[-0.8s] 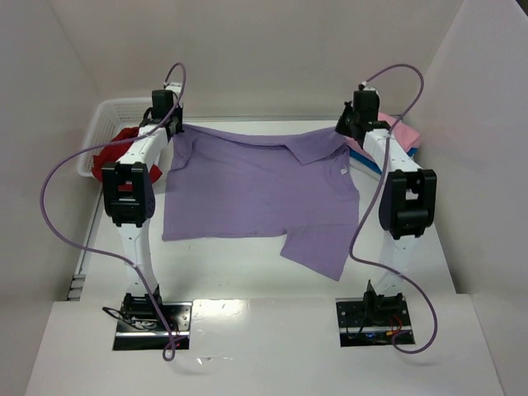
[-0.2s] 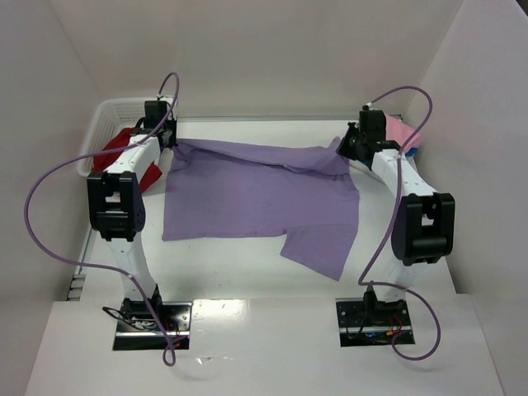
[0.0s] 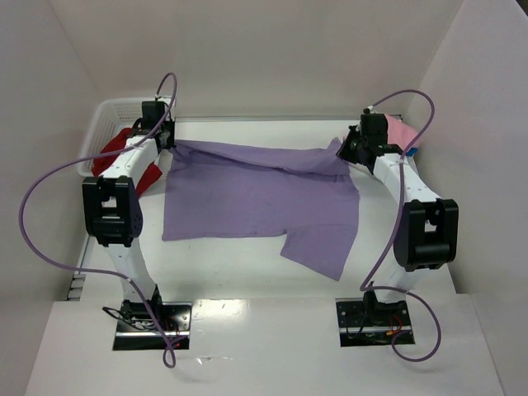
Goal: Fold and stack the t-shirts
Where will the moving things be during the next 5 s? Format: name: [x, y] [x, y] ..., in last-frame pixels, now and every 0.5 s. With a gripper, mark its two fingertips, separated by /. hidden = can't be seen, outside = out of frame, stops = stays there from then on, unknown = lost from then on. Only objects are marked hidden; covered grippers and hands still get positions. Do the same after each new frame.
robot's left gripper: [166, 141]/[166, 141] [170, 164]/[170, 164] [172, 178]/[172, 178] [168, 179]/[168, 179] [169, 185]/[170, 185] [167, 159]/[183, 160] [190, 155]/[203, 155] [195, 165]/[199, 164] [192, 172]/[195, 172] [186, 172]/[189, 172] [185, 165]/[190, 164]
robot's right gripper: [337, 154]/[337, 154] [337, 172]/[337, 172] [344, 174]/[344, 174] [359, 169]/[359, 169] [354, 174]/[358, 175] [346, 157]/[364, 166] [328, 157]/[344, 163] [340, 159]/[342, 159] [348, 164]/[348, 164] [353, 162]/[356, 163] [329, 140]/[339, 143]

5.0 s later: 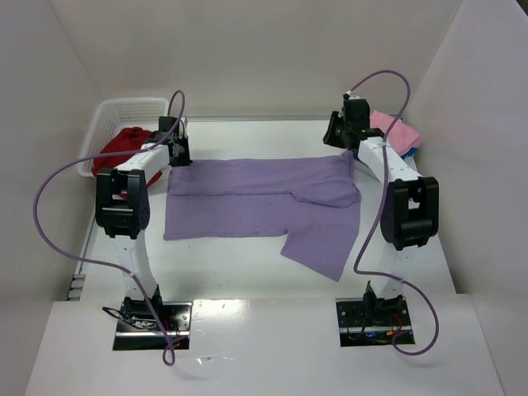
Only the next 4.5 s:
purple t-shirt: [268, 205] [268, 205] [267, 202] [263, 198] [257, 194] stops
robot's left gripper: [185, 164]/[188, 164] [202, 168]/[202, 168] [202, 171]/[202, 171] [199, 163]/[199, 163] [191, 155]/[191, 155] [185, 149]/[194, 148] [238, 144]/[253, 149] [243, 177]/[256, 179] [250, 168]/[264, 170] [244, 171]/[259, 173]
robot's right gripper: [323, 140]/[329, 141] [314, 164]/[314, 164] [309, 167]/[309, 167] [302, 157]/[302, 157] [297, 147]/[297, 147] [295, 137]/[302, 138] [311, 150]/[325, 153] [305, 189]/[316, 192] [302, 197]/[312, 199] [305, 192]/[315, 194]

